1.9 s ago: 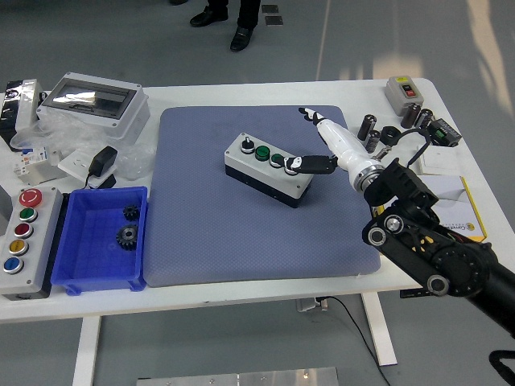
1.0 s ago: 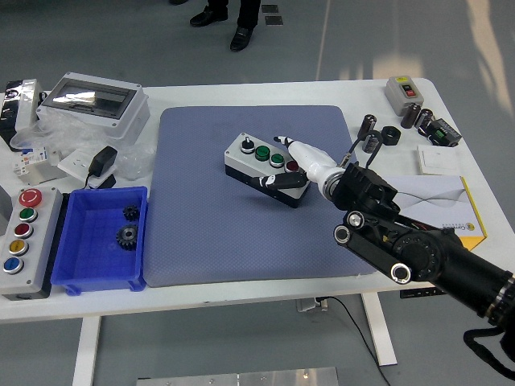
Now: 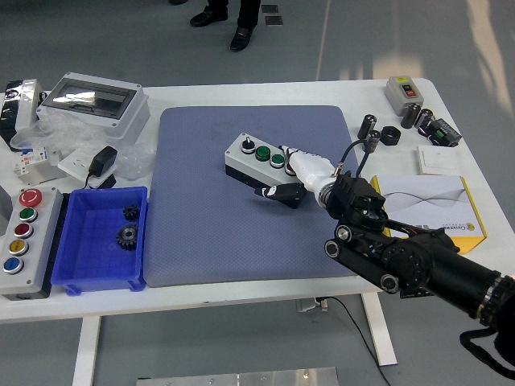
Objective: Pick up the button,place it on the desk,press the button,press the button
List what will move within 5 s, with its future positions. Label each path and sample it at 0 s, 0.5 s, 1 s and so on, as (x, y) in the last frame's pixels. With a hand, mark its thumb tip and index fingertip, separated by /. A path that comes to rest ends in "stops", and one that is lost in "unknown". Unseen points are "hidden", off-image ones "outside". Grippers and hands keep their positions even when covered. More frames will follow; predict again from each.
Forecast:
grey push-button control box: (269, 170) (270, 170) (269, 173) (270, 176) (269, 174) (252, 174) (255, 196) (260, 209) (263, 212) stops
white and black robot hand: (255, 191)/(279, 147) (256, 191)/(281, 146) (261, 197)/(283, 146) (265, 196)/(285, 152) (264, 194)/(284, 152) (253, 196)/(265, 149) (258, 218)/(265, 169) (262, 230)/(269, 182) (265, 233)/(272, 185) stops

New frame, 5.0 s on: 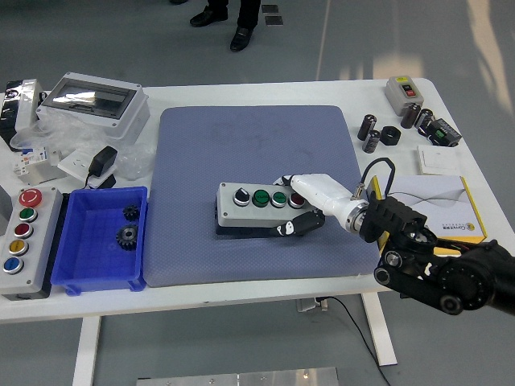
grey push-button control box: (265, 209) (263, 206) (262, 203) (264, 201) (265, 199) (268, 197) stops
white and black robot hand: (269, 232)/(274, 183) (275, 226)/(270, 179) (278, 221)/(270, 176) (280, 218)/(271, 175) (282, 215)/(272, 167) (284, 210)/(275, 162) (287, 201)/(277, 153) (305, 175)/(299, 124) (310, 171)/(304, 131) (306, 165)/(293, 151) (308, 183)/(293, 178)

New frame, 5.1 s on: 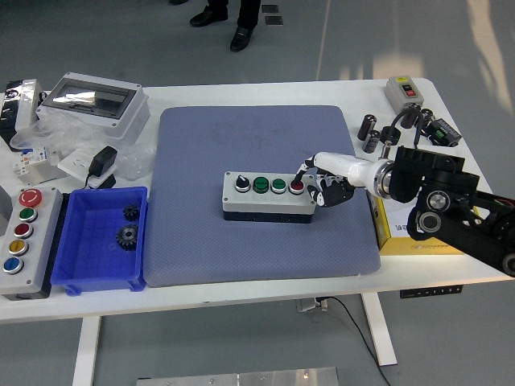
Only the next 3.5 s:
white and black robot hand: (309, 187)/(294, 184) (313, 191)/(299, 186) (310, 179)/(295, 175) (323, 133)/(307, 122) (386, 115)/(383, 97) (378, 154)/(394, 121) (422, 122)/(394, 120) (438, 109)/(401, 111)

